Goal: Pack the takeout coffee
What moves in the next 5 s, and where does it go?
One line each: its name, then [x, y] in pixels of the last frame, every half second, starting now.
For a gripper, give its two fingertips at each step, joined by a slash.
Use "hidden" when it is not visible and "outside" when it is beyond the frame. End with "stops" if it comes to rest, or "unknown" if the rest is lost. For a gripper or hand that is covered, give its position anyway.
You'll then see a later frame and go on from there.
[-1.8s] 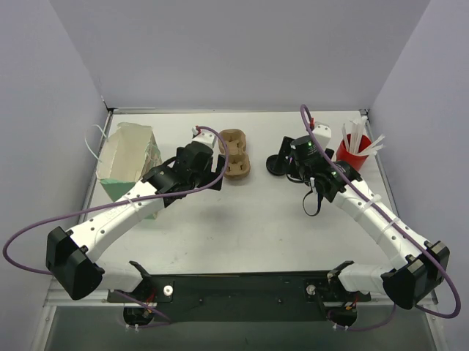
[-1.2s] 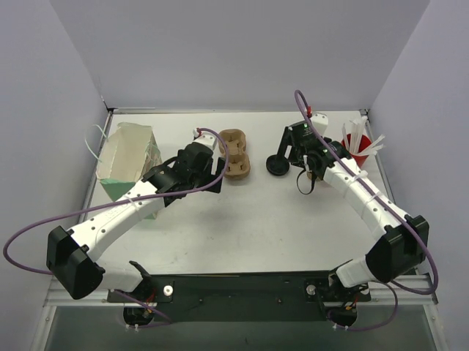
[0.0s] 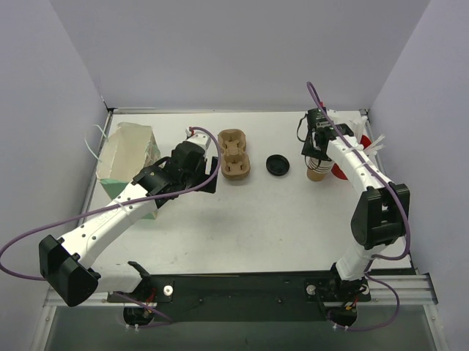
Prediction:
brown paper cup: [320, 163] [320, 163] [325, 161] [324, 151] [312, 153] [267, 193] [253, 205] stops
robot's left gripper: [188, 177]/[214, 182] [188, 176]/[214, 181] [187, 177]/[213, 181] [187, 177]/[213, 181] [182, 176]/[208, 179] [174, 173]/[200, 174] stops
robot's right gripper: [310, 155]/[315, 156] [312, 156]/[314, 156] [317, 153]/[317, 153] [320, 144]/[320, 144] [302, 134]/[302, 134] [245, 196]/[245, 196] [233, 200]/[243, 198] [262, 160]/[269, 160] [265, 165]/[270, 165] stops

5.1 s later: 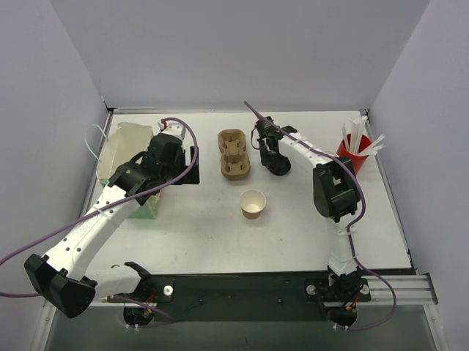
black cup lid: [279, 165] [279, 165] [280, 165] [281, 164] [279, 155] [277, 146] [258, 154] [242, 159] [238, 167] [237, 170] [234, 171]
robot's left gripper: [170, 173]/[198, 173] [170, 173]/[198, 173] [171, 173]/[198, 173] [171, 173]/[198, 173] [171, 174]/[198, 175] [185, 174]/[210, 176] [207, 174]/[228, 177] [216, 175]/[236, 181] [213, 167]/[236, 173] [217, 166]/[239, 172] [219, 167]/[235, 171]
robot's right gripper: [267, 165]/[268, 164] [267, 162]/[269, 162] [269, 167]/[269, 167] [271, 165]/[271, 165] [272, 163]/[272, 163] [270, 138]/[270, 138] [253, 146]/[253, 146] [240, 145]/[240, 145] [233, 156]/[233, 156] [233, 156]/[233, 156] [226, 160]/[226, 160]

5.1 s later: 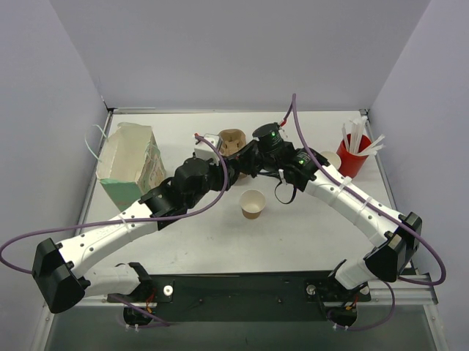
black cup lid: [233, 171] [219, 206] [206, 223] [195, 230] [195, 230] [195, 230] [197, 229] [199, 227] [200, 227] stops
robot's left gripper: [219, 167]/[234, 170] [221, 167]/[229, 169] [206, 174]/[219, 174] [178, 212]/[200, 209] [180, 227]/[203, 225] [182, 228]/[206, 226] [184, 227]/[207, 226] [187, 225]/[210, 224] [186, 224]/[210, 224] [188, 226]/[212, 227] [189, 226]/[210, 228]
robot's right gripper: [226, 160]/[226, 160] [224, 156]/[229, 162] [258, 157]/[266, 163] [253, 184]/[264, 188] [253, 186]/[264, 189] [254, 187]/[266, 190] stops

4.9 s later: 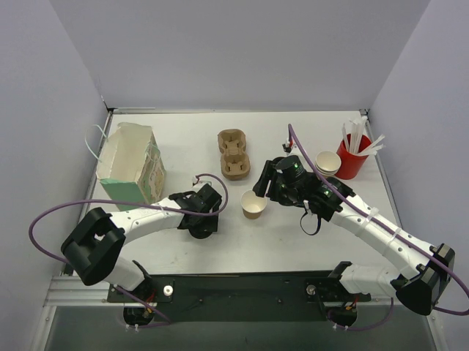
black cup lid: [201, 227] [206, 213] [240, 191] [252, 199] stops
robot's left gripper: [189, 227]/[211, 228] [192, 215]/[214, 217] [226, 184]/[249, 189] [240, 195]/[261, 203] [242, 197]/[262, 207] [242, 196]/[262, 207] [240, 194]/[260, 205] stops
robot's right gripper: [255, 189]/[268, 191] [258, 187]/[271, 190] [298, 174]/[310, 182] [300, 183]/[311, 191] [296, 185]/[307, 193] [292, 187]/[303, 194] [290, 189]/[301, 196] [290, 189]/[301, 197] [289, 190]/[300, 198] [288, 191]/[299, 198] [283, 193]/[295, 199]

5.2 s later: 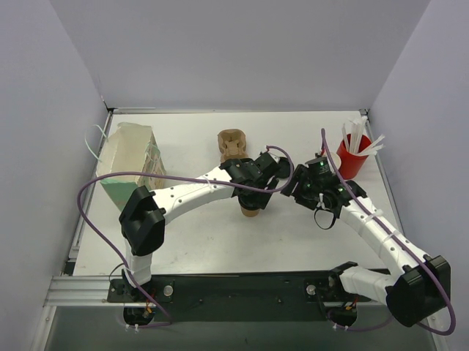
robot's left gripper: [240, 193]/[260, 203] [240, 195]/[260, 206] [238, 194]/[260, 205] [236, 191]/[259, 202] [237, 192]/[260, 203] [235, 189]/[258, 200] [219, 180]/[240, 186] [225, 184]/[240, 188] [232, 187]/[242, 189] [234, 187]/[243, 189] [235, 189]/[243, 191]
robot's right gripper: [282, 193]/[293, 199] [277, 193]/[289, 199] [277, 193]/[288, 200] [277, 194]/[288, 200] [277, 194]/[288, 200] [275, 194]/[286, 200] [266, 198]/[276, 202] [265, 192]/[271, 194] [262, 194]/[265, 195] [260, 194]/[263, 195] [260, 195]/[261, 196]

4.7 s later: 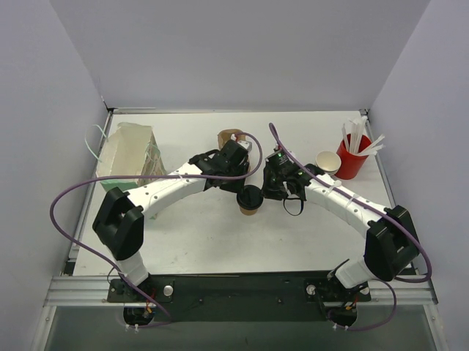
robot's right gripper: [260, 195]/[263, 196] [259, 195]/[260, 195] [259, 195]/[260, 195] [259, 195]/[259, 195] [259, 195]/[260, 195] [258, 194]/[259, 194] [253, 188]/[257, 188] [253, 185]/[260, 186] [255, 197]/[259, 198] stops

